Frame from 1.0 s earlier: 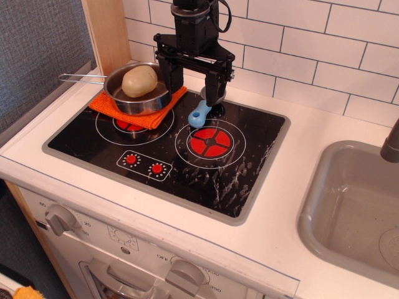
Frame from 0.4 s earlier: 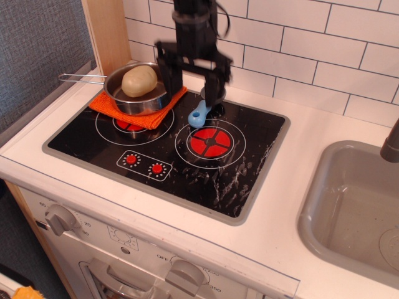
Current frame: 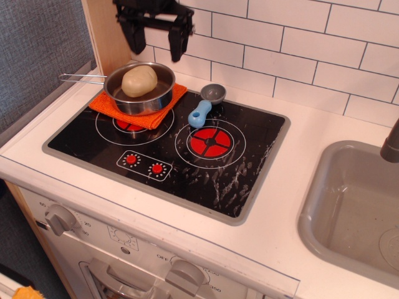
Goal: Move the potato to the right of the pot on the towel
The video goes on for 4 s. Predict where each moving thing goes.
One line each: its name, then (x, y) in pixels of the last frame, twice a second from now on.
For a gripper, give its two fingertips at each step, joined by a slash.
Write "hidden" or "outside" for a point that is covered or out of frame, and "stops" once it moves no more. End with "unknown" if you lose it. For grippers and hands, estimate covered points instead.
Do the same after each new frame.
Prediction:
beige potato: (139, 82) (138, 82) (137, 82) (155, 69) (218, 91) (228, 105) (238, 120) stops
black robot gripper: (138, 52)/(176, 60) (124, 64)/(161, 72) (118, 88)/(155, 95) (136, 75)/(173, 83) (198, 95)/(236, 108) (208, 111)/(245, 125) (218, 127)/(253, 143) (214, 114)/(251, 130) (209, 101)/(248, 117)

